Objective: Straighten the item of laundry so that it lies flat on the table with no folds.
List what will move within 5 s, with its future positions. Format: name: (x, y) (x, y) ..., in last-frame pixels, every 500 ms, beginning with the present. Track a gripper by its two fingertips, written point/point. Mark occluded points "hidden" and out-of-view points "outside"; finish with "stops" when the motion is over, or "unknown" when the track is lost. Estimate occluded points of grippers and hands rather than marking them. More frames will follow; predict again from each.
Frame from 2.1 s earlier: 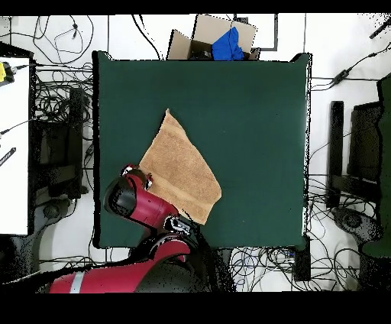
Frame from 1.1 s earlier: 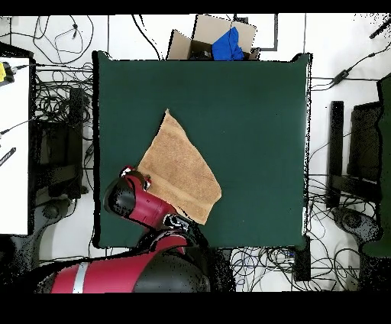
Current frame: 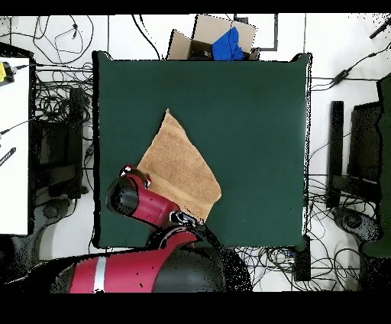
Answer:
tan towel: (178, 172) (178, 172) (178, 172) (178, 172) (177, 172) (178, 172) (178, 172) (181, 171) (187, 171) (192, 171) (196, 168)
gripper: (136, 167)/(145, 172) (136, 166)/(145, 172) (135, 167)/(145, 172) (134, 166)/(144, 172) (135, 166)/(144, 171) (142, 169)/(142, 169) (142, 169)/(142, 169) (144, 167)/(144, 167) (159, 168)/(159, 168) (186, 174)/(186, 174) (207, 178)/(207, 178)

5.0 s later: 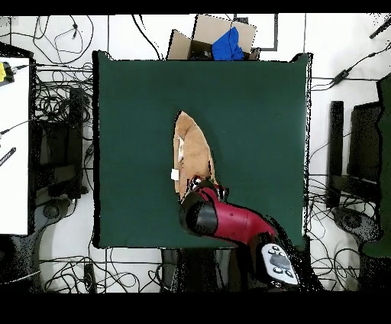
tan towel: (196, 168) (200, 168) (203, 166) (203, 160) (206, 153) (208, 146) (211, 146) (218, 142) (220, 138) (221, 136) (221, 135)
gripper: (210, 178)/(210, 178) (224, 179)/(224, 179) (229, 172)/(229, 172) (225, 149)/(225, 149) (221, 124)/(221, 124) (224, 112)/(224, 112) (233, 114)/(233, 114) (248, 113)/(248, 113) (252, 113)/(252, 113) (237, 110)/(248, 108) (240, 115)/(252, 113)

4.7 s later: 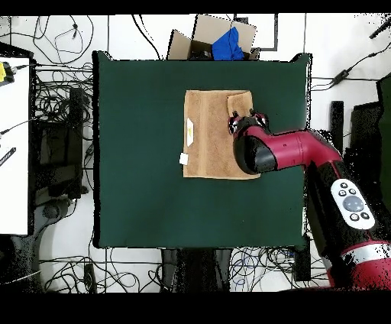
gripper: (238, 113)/(250, 111) (242, 115)/(254, 113) (244, 113)/(256, 111) (242, 116)/(254, 114) (232, 118)/(244, 116) (221, 120)/(232, 118) (219, 119)/(230, 116) (231, 118)/(243, 116) (253, 111)/(265, 110) (253, 110)/(264, 109) (253, 108)/(265, 108)

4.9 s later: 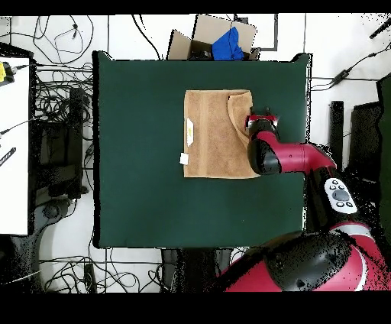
gripper: (253, 108)/(265, 108) (254, 108)/(265, 109) (254, 109)/(265, 110) (254, 109)/(265, 110) (245, 113)/(256, 114) (238, 112)/(249, 113) (234, 107)/(245, 108) (234, 105)/(245, 107) (234, 106)/(245, 108) (228, 105)/(239, 107) (221, 105)/(232, 107)

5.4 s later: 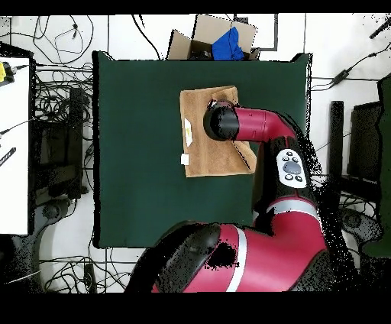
gripper: (221, 103)/(232, 105) (230, 103)/(230, 103) (230, 102)/(230, 102) (224, 100)/(235, 102) (224, 98)/(235, 99) (221, 95)/(233, 97) (220, 93)/(231, 96) (214, 93)/(225, 95) (208, 92)/(220, 94) (209, 93)/(220, 95) (215, 96)/(226, 98)

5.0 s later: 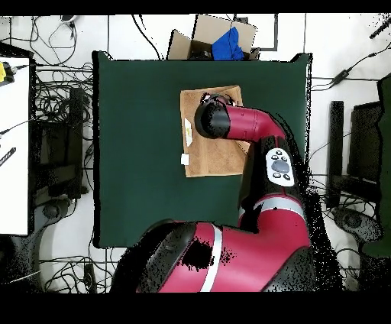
gripper: (215, 96)/(226, 98) (213, 101)/(224, 103) (212, 102)/(223, 104) (212, 101)/(223, 103) (218, 102)/(218, 102) (218, 102)/(218, 102) (218, 103)/(218, 103) (222, 101)/(222, 101) (232, 103)/(232, 103) (241, 105)/(241, 105) (243, 105)/(254, 108)

